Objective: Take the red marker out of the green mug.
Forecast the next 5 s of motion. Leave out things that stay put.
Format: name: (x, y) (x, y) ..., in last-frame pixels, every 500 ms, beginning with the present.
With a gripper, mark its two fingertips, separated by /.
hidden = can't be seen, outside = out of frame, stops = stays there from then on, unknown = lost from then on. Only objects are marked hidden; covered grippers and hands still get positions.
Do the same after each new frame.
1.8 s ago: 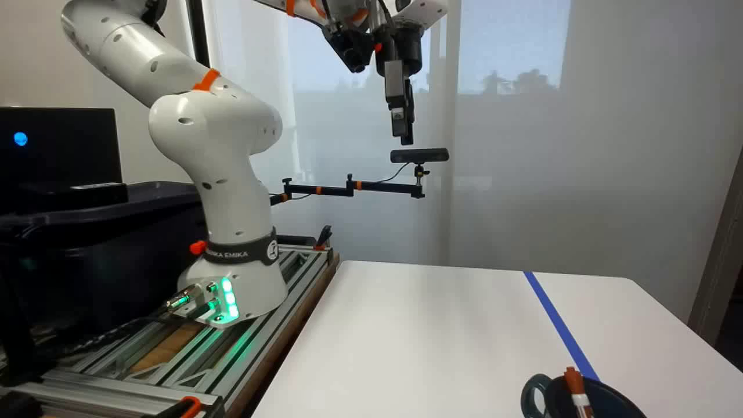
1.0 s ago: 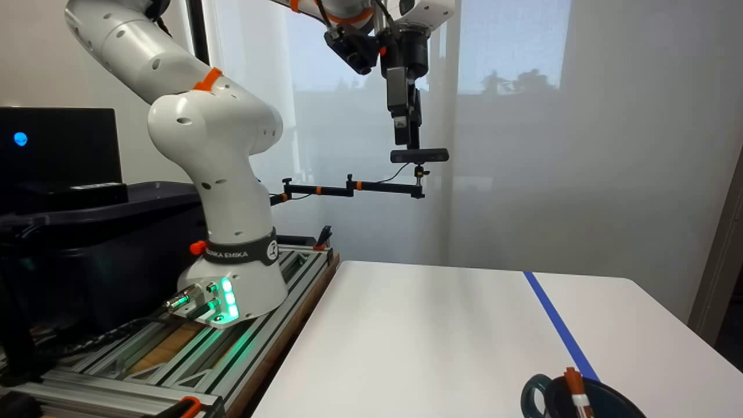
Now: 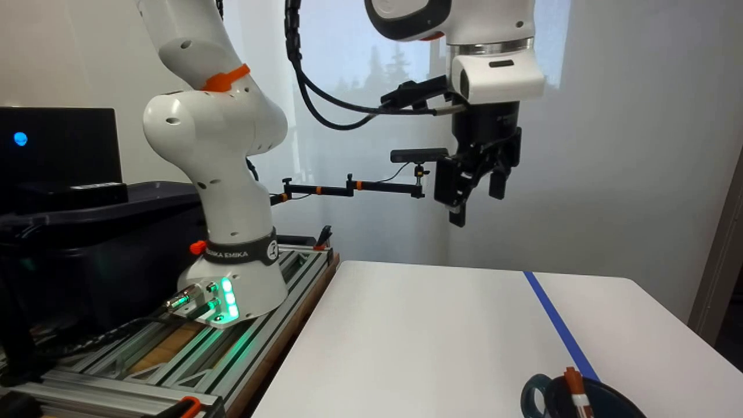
gripper: (459, 226)/(495, 200) (506, 252)/(559, 226) (533, 301)/(600, 281) (532, 332)/(601, 319) (532, 337)/(601, 325) (550, 375)/(624, 365) (580, 397)/(631, 391) (576, 397)/(626, 393) (569, 399)/(615, 396) (560, 402)/(603, 402) (570, 415)/(608, 415)

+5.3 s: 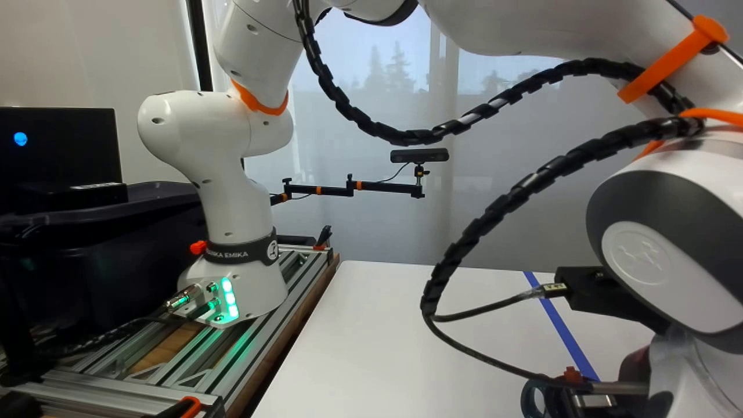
red marker: (579, 398) (592, 401) (599, 387) (585, 368) (551, 391) hidden hidden hidden hidden hidden hidden
gripper: (571, 417)/(606, 417) outside (585, 388)/(602, 388) (562, 351)/(579, 350) (517, 398)/(533, 400) outside outside outside outside (447, 393)/(517, 388) (487, 362)/(539, 334)

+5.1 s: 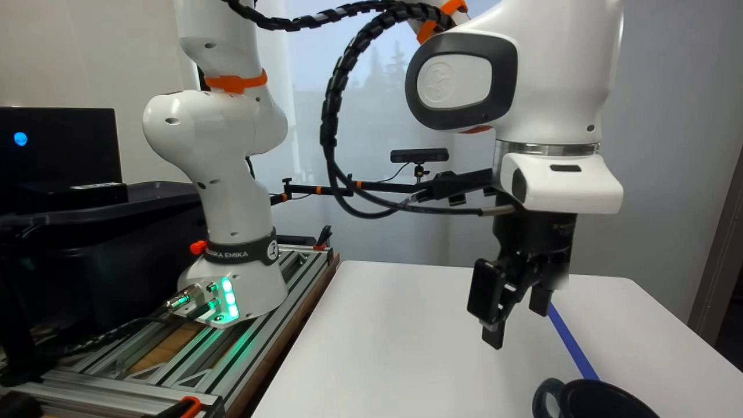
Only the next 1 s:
gripper: (492, 346)/(535, 317) (497, 309)/(510, 280) (507, 287)/(496, 259)

